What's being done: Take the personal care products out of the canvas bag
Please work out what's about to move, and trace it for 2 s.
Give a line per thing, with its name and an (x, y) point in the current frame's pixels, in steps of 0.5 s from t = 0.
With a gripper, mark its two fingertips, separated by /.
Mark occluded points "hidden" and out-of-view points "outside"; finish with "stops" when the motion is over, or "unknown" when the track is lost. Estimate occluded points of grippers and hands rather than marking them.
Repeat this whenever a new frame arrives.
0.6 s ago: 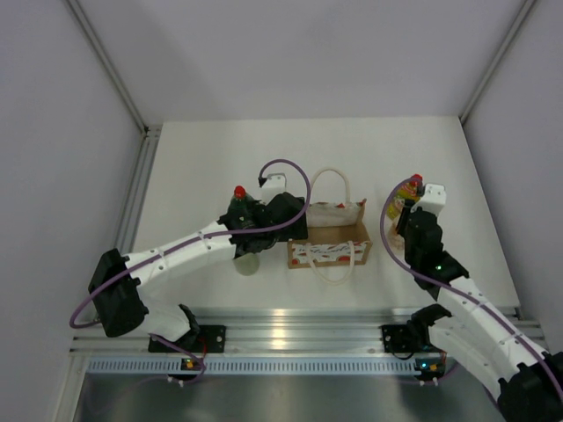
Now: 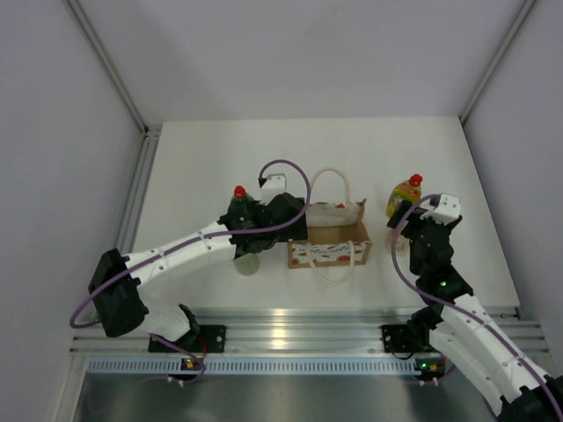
robot's left gripper: (271, 228)/(303, 226) (260, 211)/(293, 210) (180, 199)/(214, 186) (141, 221)/(176, 203) (148, 229)/(182, 214)
robot's right gripper: (400, 203)/(430, 212) (412, 178)/(448, 187) (431, 191)/(472, 197) (438, 213)/(480, 218) (438, 217)/(480, 221)

